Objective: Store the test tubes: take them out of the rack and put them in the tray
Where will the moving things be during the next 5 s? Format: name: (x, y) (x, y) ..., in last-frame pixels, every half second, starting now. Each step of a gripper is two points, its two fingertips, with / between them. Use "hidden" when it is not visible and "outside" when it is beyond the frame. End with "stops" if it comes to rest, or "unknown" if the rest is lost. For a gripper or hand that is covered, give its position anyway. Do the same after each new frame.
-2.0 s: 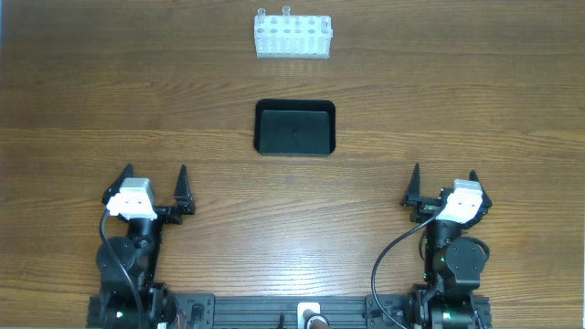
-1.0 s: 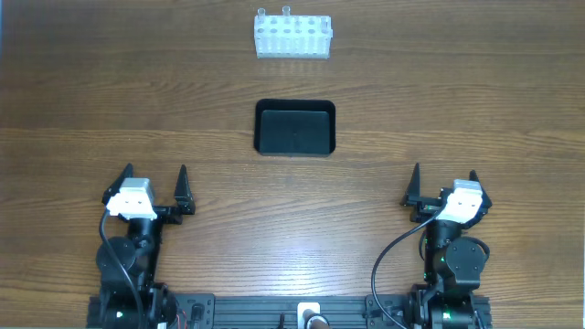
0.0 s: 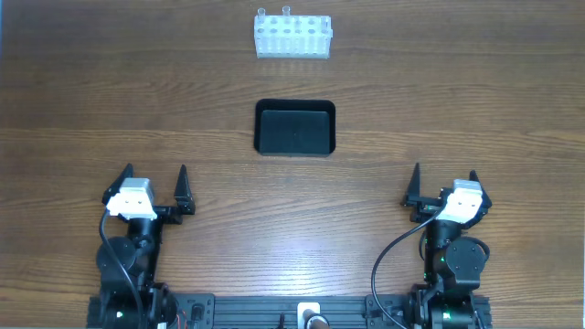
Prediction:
robot's left gripper: (133, 165)/(182, 165) (133, 165)/(182, 165) (130, 159)/(181, 161) (117, 143)/(174, 147) (141, 35)/(194, 41) outside/(260, 2) outside/(270, 2) (237, 2)/(280, 7) (237, 3)/(279, 7) (241, 6)/(272, 8) (246, 6)/(272, 8)

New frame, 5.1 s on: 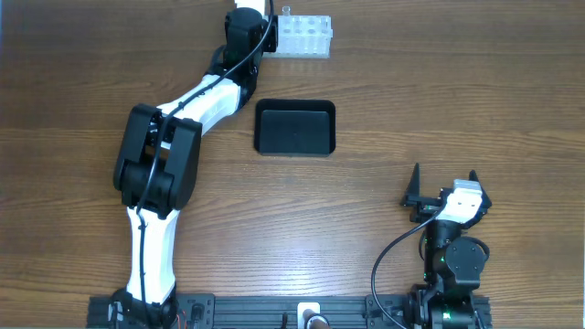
clear test tube: hidden hidden hidden hidden hidden hidden hidden (277, 104) (274, 115) (271, 128) (270, 132)
robot's left gripper: (247, 7)/(271, 8) (254, 7)/(271, 8) (258, 10)/(269, 11) (260, 9)/(266, 9) (261, 8)/(266, 8) outside outside (271, 70)/(277, 69) (270, 94)/(275, 94) (269, 105)/(275, 105) (265, 109)/(280, 109)

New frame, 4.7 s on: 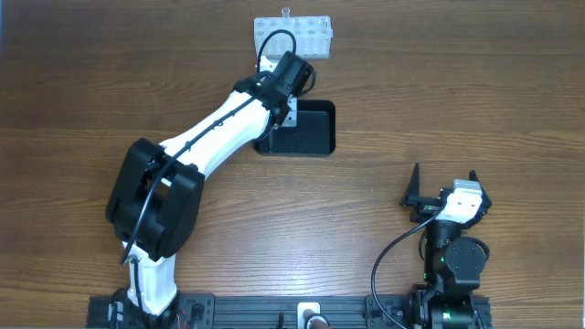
robot's left gripper: (268, 109)/(275, 109) (265, 101)/(282, 101) outside outside (267, 1)/(289, 9) outside/(294, 6) (269, 1)/(295, 12) outside/(294, 9) (278, 1)/(301, 11) stops

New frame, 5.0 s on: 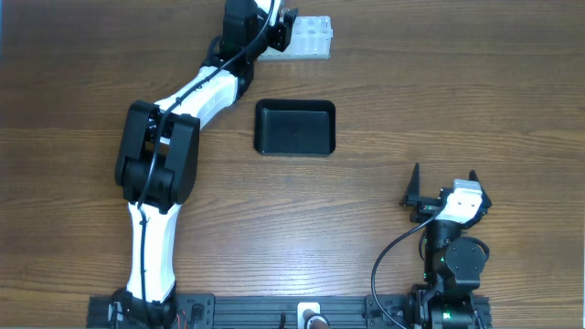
clear test tube: (286, 27) (286, 27) (286, 27) (286, 27) hidden hidden hidden hidden hidden (275, 79) (275, 96)
robot's left gripper: outside/(297, 8) outside/(296, 7) (277, 0)/(295, 8) (282, 4)/(296, 10) (286, 8)/(297, 12) (288, 9)/(295, 11) (289, 9)/(293, 11) (289, 8)/(294, 10) outside (275, 8)/(280, 9) (272, 77)/(278, 77)

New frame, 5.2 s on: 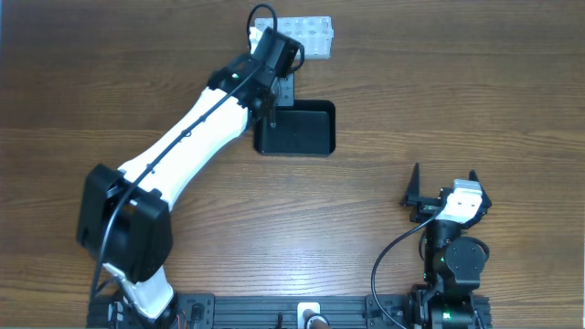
clear test tube: (274, 107) (276, 117) (278, 126) (280, 129) (278, 131) (274, 131) stops
robot's left gripper: (270, 81)/(276, 81) (273, 96)/(278, 96) (278, 100)/(282, 100) (278, 101)/(285, 101) (266, 94)/(289, 93) outside (121, 104)/(183, 115) (135, 148)/(189, 156) (150, 163)/(198, 171) stops

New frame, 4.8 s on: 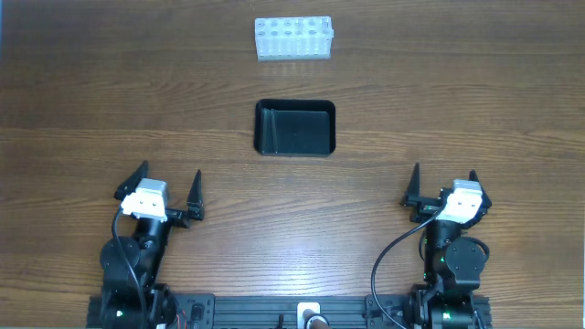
robot's right gripper: (419, 165)/(470, 171) (419, 165)/(470, 171) (419, 165)/(470, 171) (420, 158)/(470, 165) (402, 113)/(452, 111) (364, 87)/(409, 80) (305, 72)/(350, 62) (275, 51)/(319, 44) (267, 38)/(310, 34) (276, 27)/(319, 25) (274, 26)/(316, 24)

